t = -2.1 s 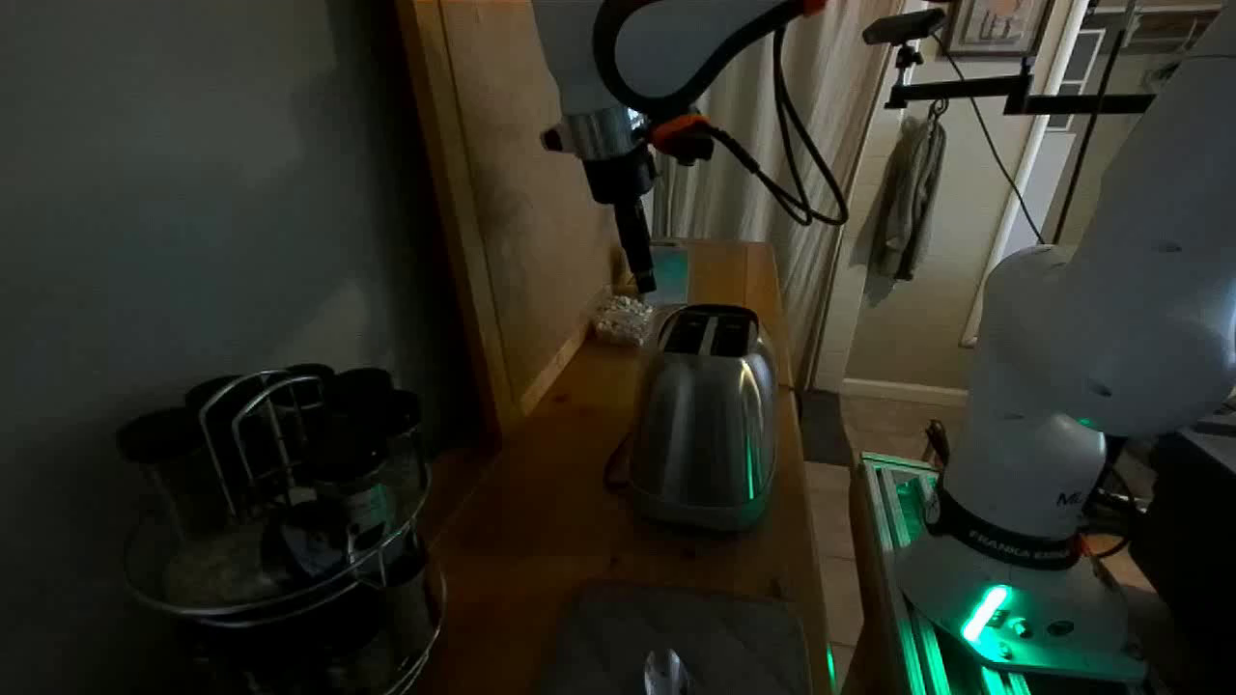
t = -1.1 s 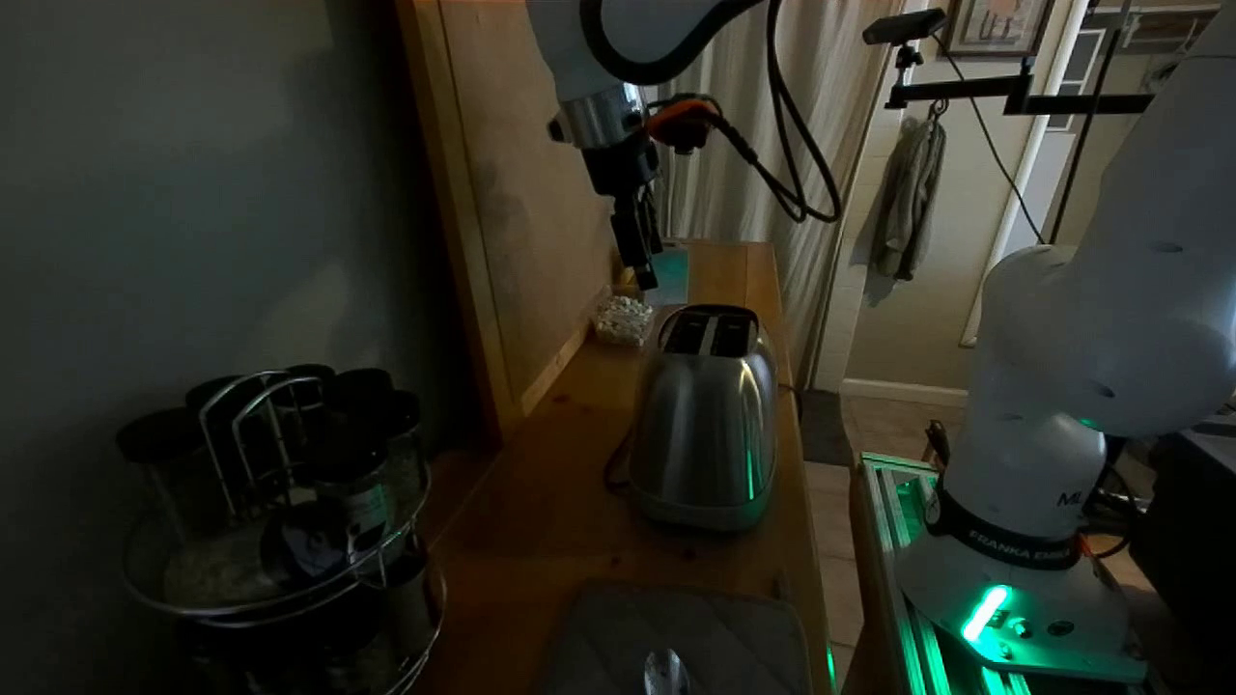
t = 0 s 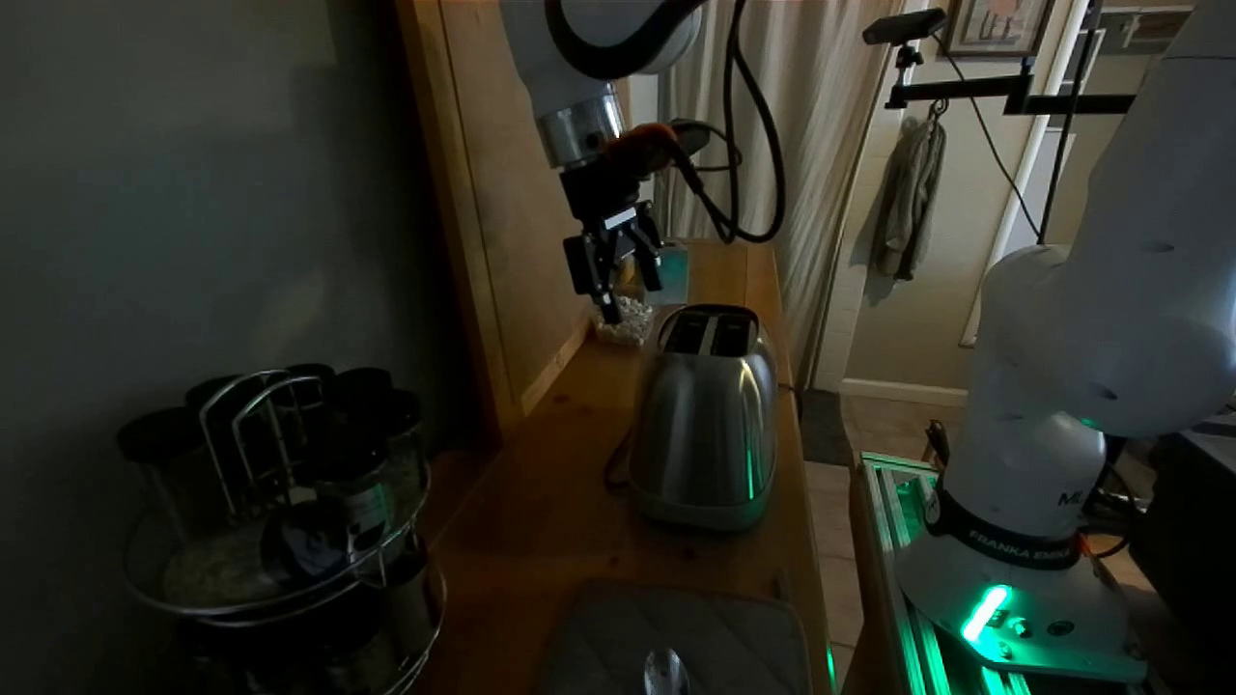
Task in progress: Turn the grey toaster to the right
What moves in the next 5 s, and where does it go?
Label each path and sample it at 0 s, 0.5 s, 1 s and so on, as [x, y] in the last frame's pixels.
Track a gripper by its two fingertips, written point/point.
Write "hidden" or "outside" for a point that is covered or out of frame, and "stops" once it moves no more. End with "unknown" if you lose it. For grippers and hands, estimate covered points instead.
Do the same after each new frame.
gripper: [654, 290]/[617, 321] [662, 300]/[618, 330] [670, 304]/[623, 335] [676, 303]/[614, 329] [691, 324]/[627, 351] [685, 328]/[617, 349] [697, 335]/[629, 356] [676, 343]/[641, 351] [671, 344]/[643, 348] [666, 344]/[641, 346] [650, 339]/[629, 338]

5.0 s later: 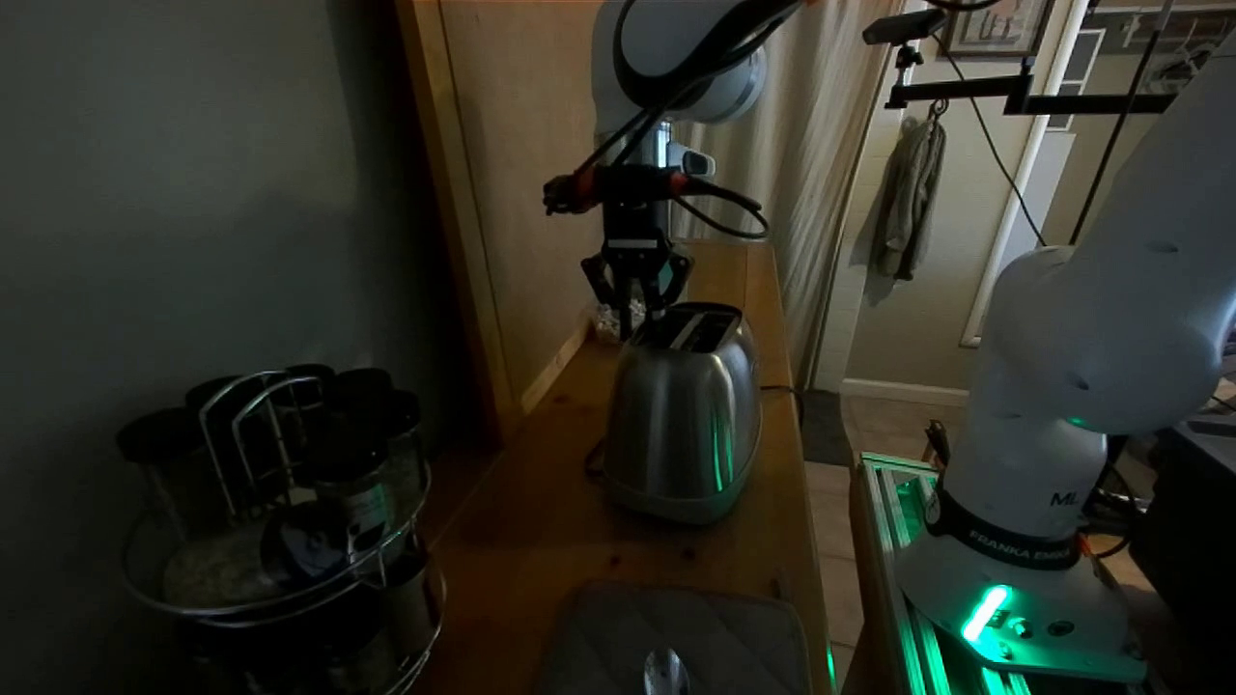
gripper: [650, 339]/[629, 338] [646, 339]/[628, 336] [654, 339]/[638, 335] [656, 334]/[635, 328] [668, 291]/[604, 282] [693, 287]/[618, 290] [684, 297]/[617, 314] [671, 284]/[618, 310] [658, 284]/[610, 306] [655, 283]/[616, 312] [646, 282]/[632, 317]

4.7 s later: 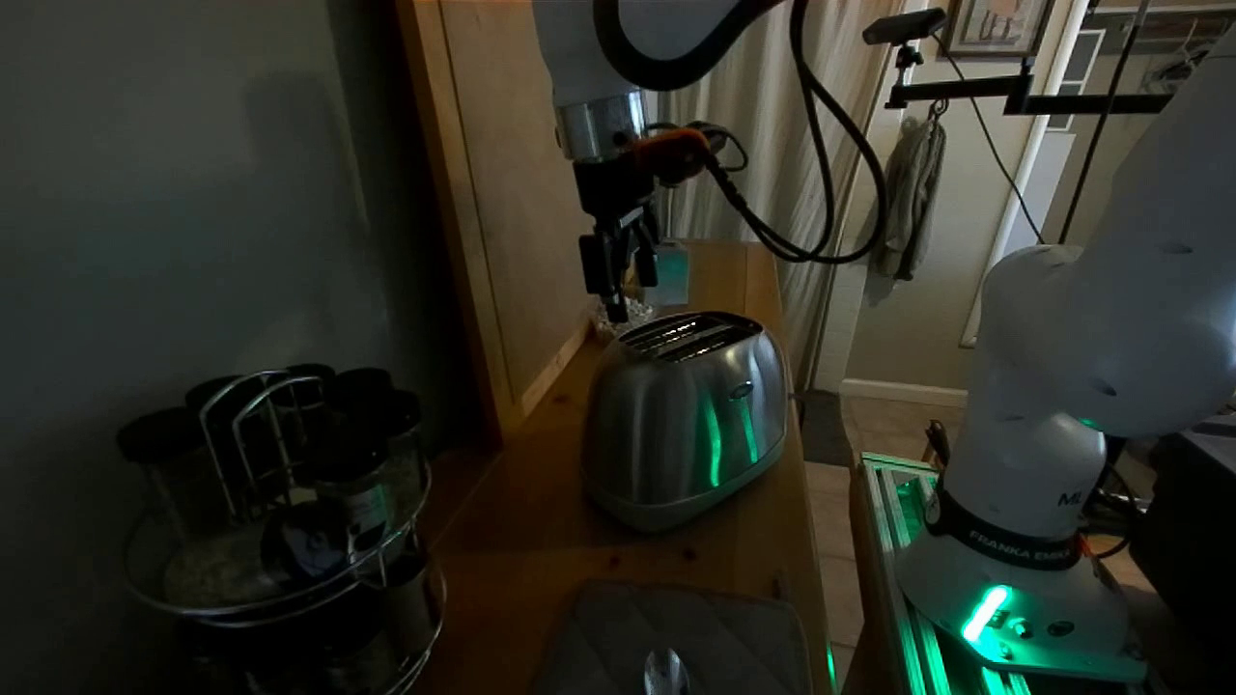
gripper: [648, 285]/[620, 318] [641, 280]/[640, 314] [644, 302]/[657, 334] [646, 320]/[658, 345] [647, 331]/[655, 345] [653, 324]/[656, 339] [663, 322]/[661, 336] [672, 329]/[662, 343] [674, 328]/[658, 342] [678, 324]/[658, 340] [675, 278]/[638, 308]

